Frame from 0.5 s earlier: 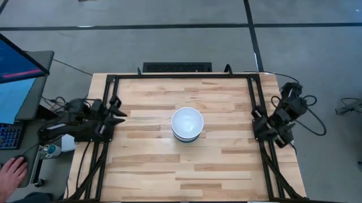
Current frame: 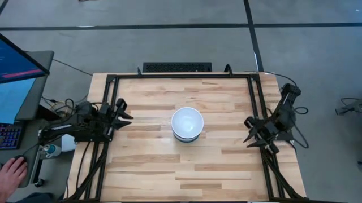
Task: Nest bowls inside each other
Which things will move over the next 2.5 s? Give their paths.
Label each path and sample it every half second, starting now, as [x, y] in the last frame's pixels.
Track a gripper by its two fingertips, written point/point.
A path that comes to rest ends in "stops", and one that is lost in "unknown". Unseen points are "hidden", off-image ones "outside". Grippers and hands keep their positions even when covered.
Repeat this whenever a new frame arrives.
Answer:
robot's left gripper: [134, 119]/[132, 122] [138, 122]/[136, 125] [140, 120]/[138, 124] [141, 119]/[140, 123] stops
robot's right gripper: [248, 146]/[244, 142] [243, 150]/[239, 146] [234, 137]/[232, 132] [229, 130]/[228, 125] [225, 123]/[225, 118] [225, 122]/[225, 117]

